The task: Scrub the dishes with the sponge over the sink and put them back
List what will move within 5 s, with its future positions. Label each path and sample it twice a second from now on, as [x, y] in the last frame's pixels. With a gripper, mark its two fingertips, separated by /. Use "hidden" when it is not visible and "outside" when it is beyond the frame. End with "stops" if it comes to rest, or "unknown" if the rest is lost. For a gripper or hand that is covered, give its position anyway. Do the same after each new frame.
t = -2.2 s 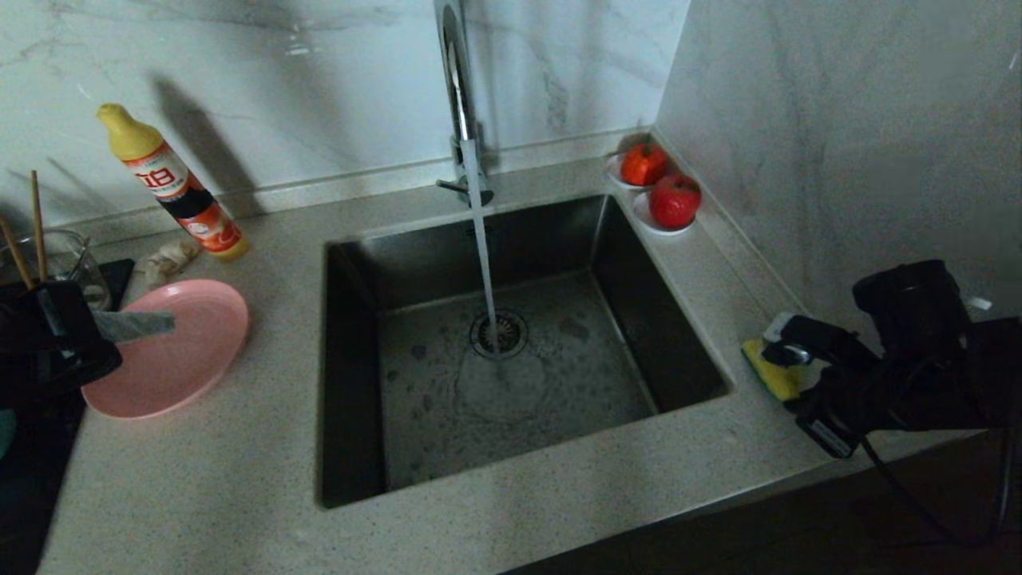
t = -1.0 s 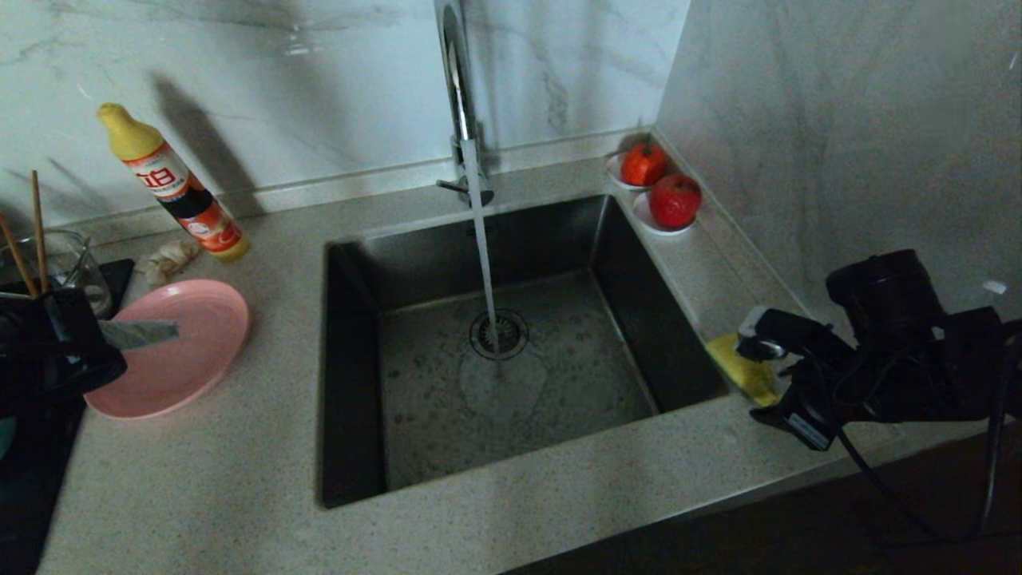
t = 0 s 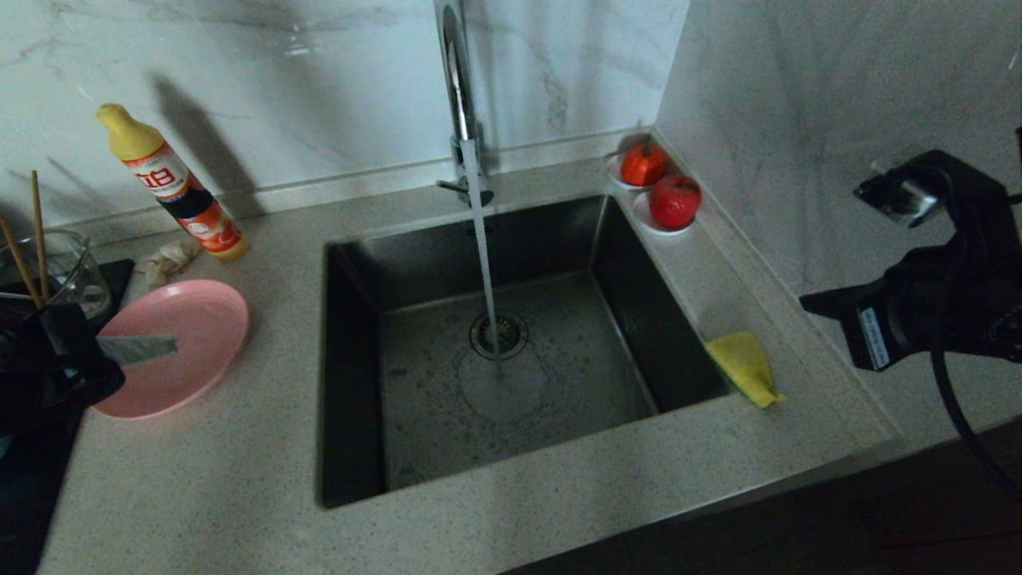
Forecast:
robot's left gripper: [168, 343]/[169, 342] [170, 350]/[171, 350] [175, 347]/[176, 346] [183, 352]/[184, 352] [183, 353]/[184, 352] [182, 355]/[183, 354] [184, 355]/[185, 354] [188, 358]/[189, 358] [185, 355]/[186, 355] [183, 354]/[184, 353] [177, 347]/[178, 347]
robot's right gripper: [806, 303]/[807, 302] [905, 254]/[908, 253] [902, 286]/[904, 286] [955, 316]/[958, 315] outside outside outside outside outside outside outside

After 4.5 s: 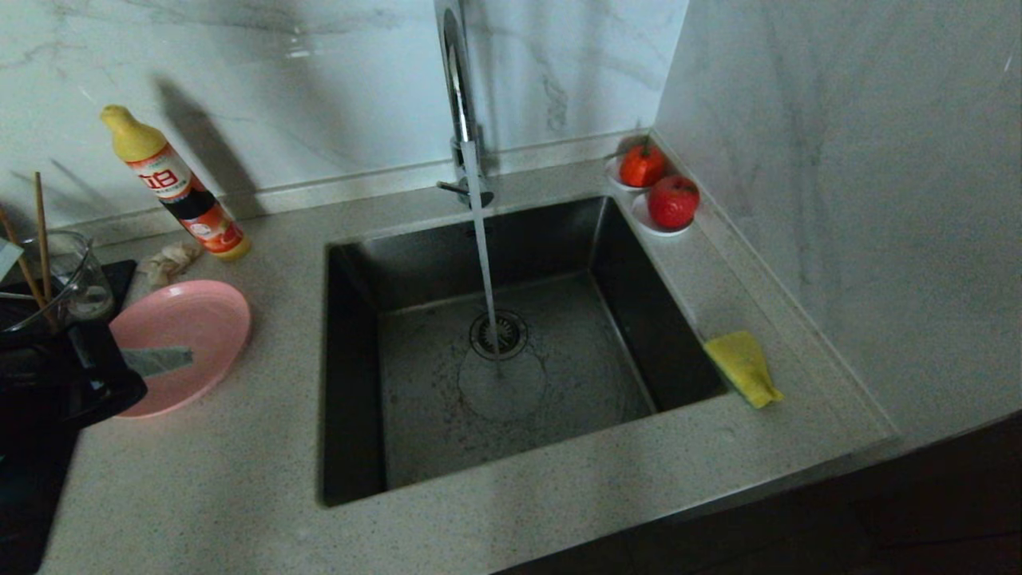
robot's left gripper: [183, 354]/[184, 353] [176, 347]/[178, 346] [172, 336]/[173, 335] [168, 329]/[169, 329] [166, 337]/[167, 337] [188, 362]/[189, 361] [286, 363]/[286, 363] [376, 312]/[377, 311] [416, 273]/[417, 273] [426, 232]/[427, 232] [434, 212]/[435, 211]

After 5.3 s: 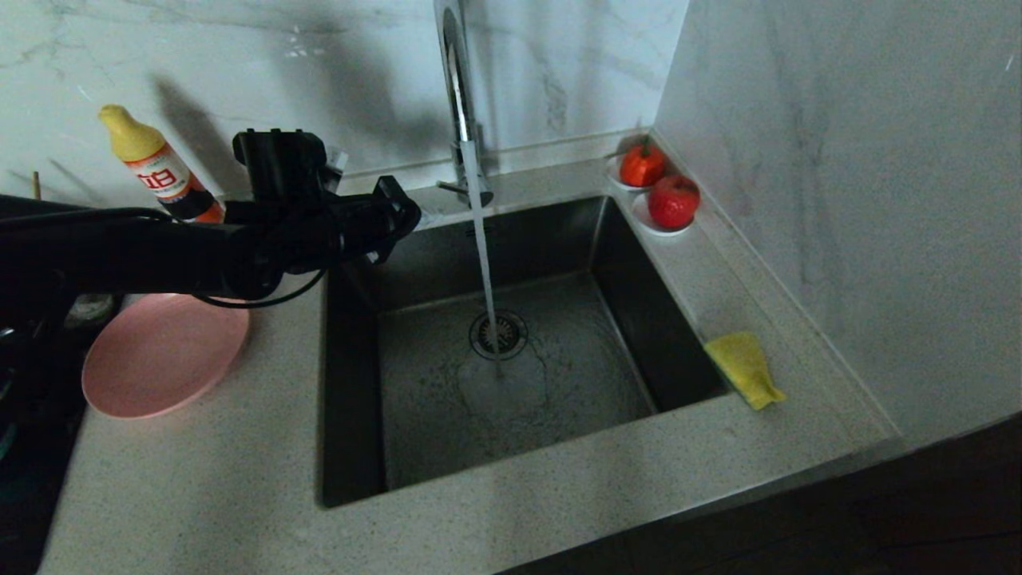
robot's left gripper: [437, 213]/[437, 212] [437, 194]/[437, 193] [438, 185]/[438, 184] [439, 184]/[440, 184] [440, 179]/[441, 178] [429, 165]/[430, 165] [413, 165]/[414, 165] [427, 206]/[428, 205] [434, 217]/[435, 217] [441, 200]/[441, 200] [446, 192]/[446, 191]

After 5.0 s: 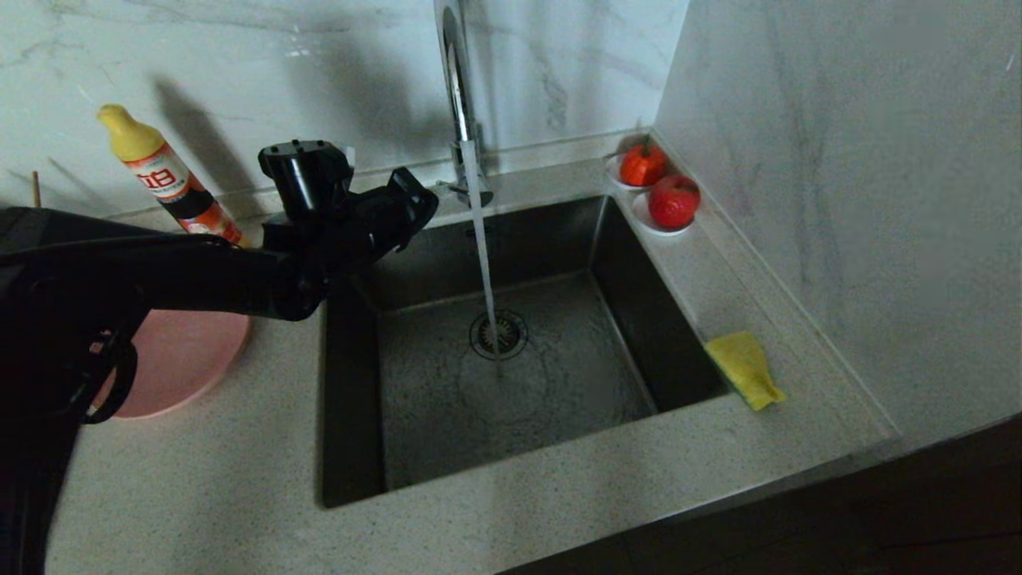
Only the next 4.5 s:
robot's left gripper: [446, 192]/[446, 191] [447, 184]/[447, 183] [446, 178]/[446, 178] [441, 170]/[442, 169] [437, 168]/[437, 167] [411, 149]/[412, 148] [277, 194]/[278, 194] [24, 364]/[26, 363] outside outside

